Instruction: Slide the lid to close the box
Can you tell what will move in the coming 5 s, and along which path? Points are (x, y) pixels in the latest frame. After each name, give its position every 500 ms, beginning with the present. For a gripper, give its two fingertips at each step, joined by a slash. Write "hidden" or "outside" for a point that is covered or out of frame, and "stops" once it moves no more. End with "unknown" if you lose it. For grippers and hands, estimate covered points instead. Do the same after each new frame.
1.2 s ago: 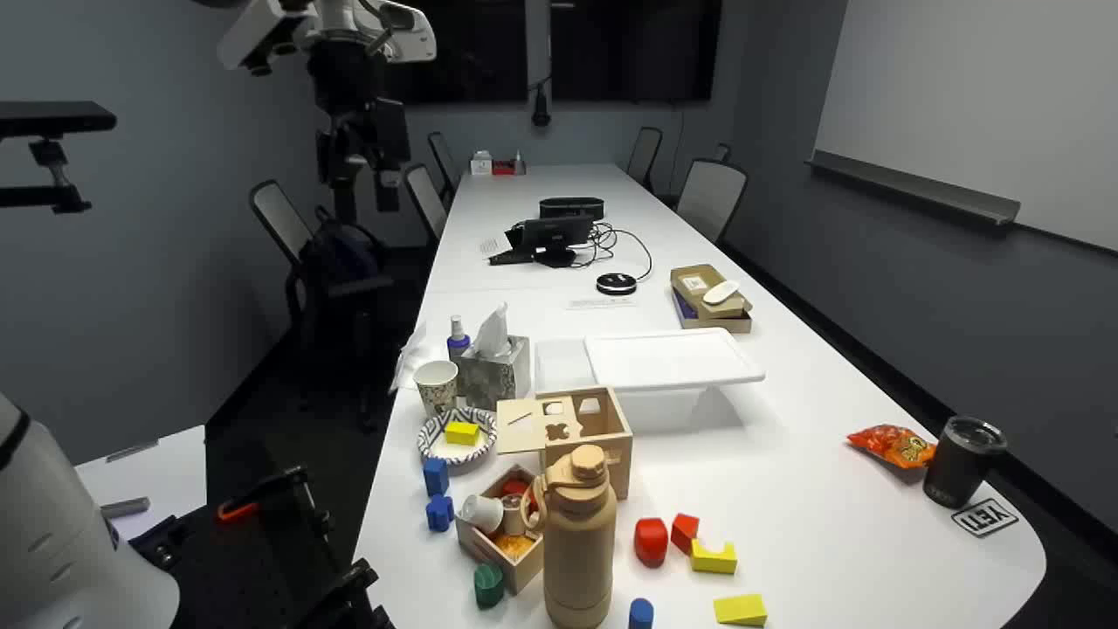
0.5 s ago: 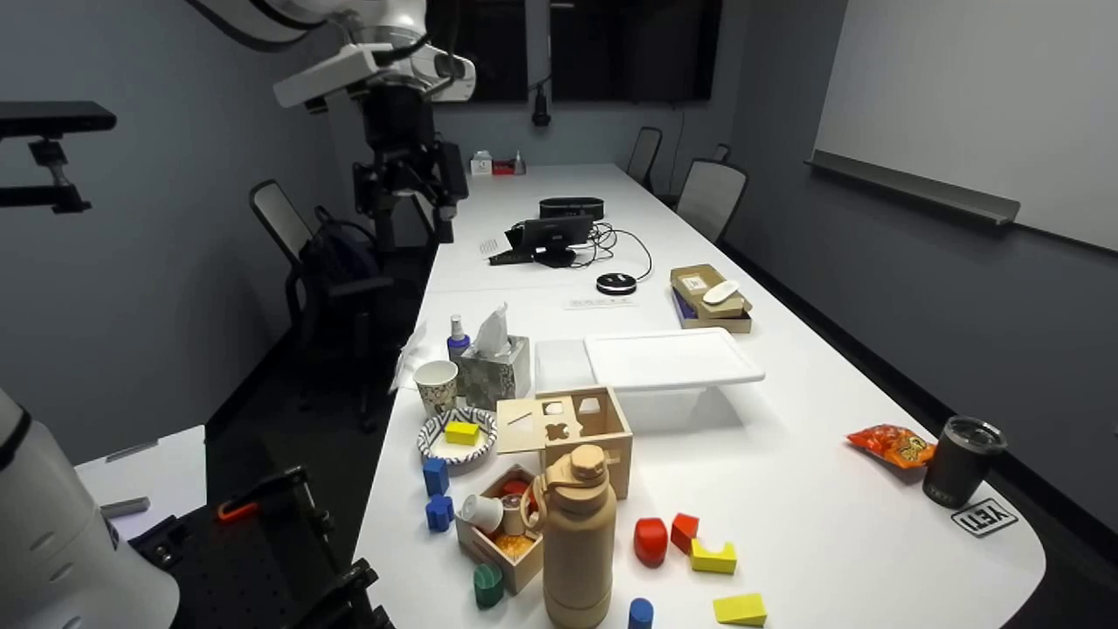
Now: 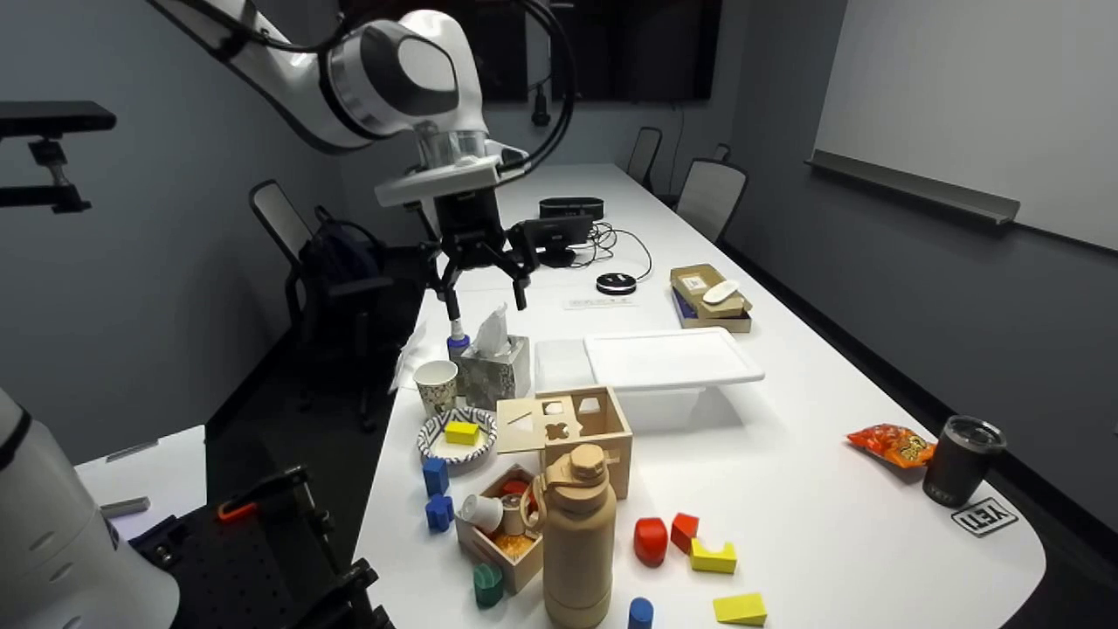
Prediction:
wooden lid with shape cutouts: (538, 423) (538, 423) (538, 423) (538, 423) (538, 423) (543, 422) (550, 422) (559, 421) (574, 419) (582, 418) (583, 416)
gripper: (521, 308)/(459, 317) (518, 383)/(458, 389) (519, 412)/(462, 423) (512, 419)/(460, 429) (532, 417)/(485, 432) (537, 421)/(493, 436) (560, 417)/(517, 434) (569, 421)/(527, 439) (585, 421)/(544, 438) stops

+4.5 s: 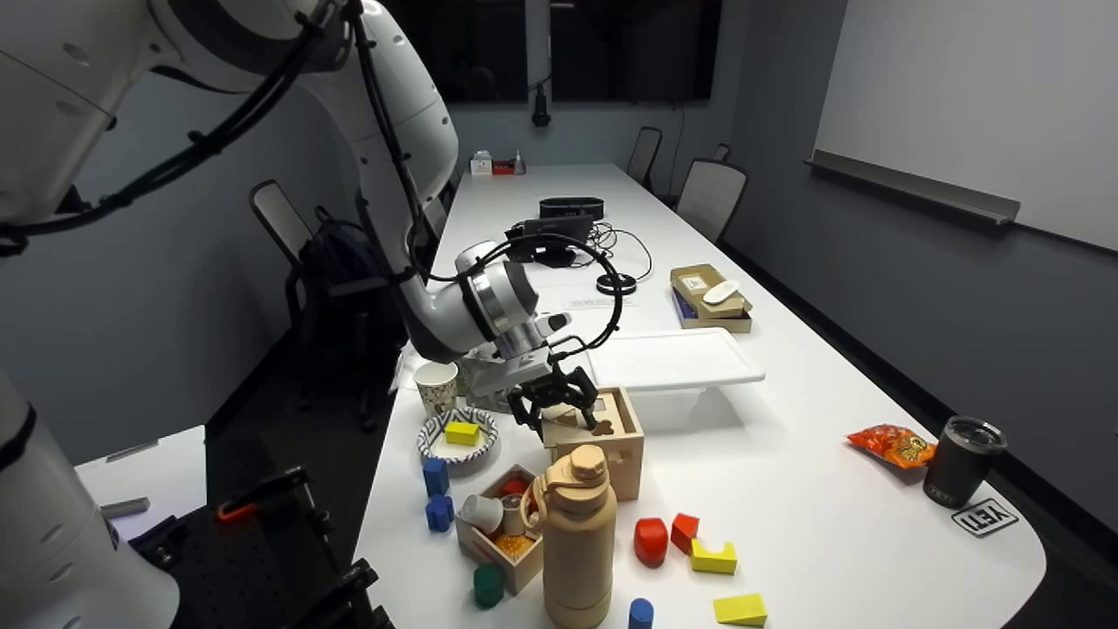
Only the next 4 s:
gripper: (591, 425)/(548, 438) (593, 423)/(547, 430) (594, 420)/(548, 426) (583, 420)/(536, 425) (580, 419)/(533, 423) (592, 417)/(544, 423) (591, 417)/(543, 424) (572, 405)/(521, 406) (573, 352)/(518, 353)

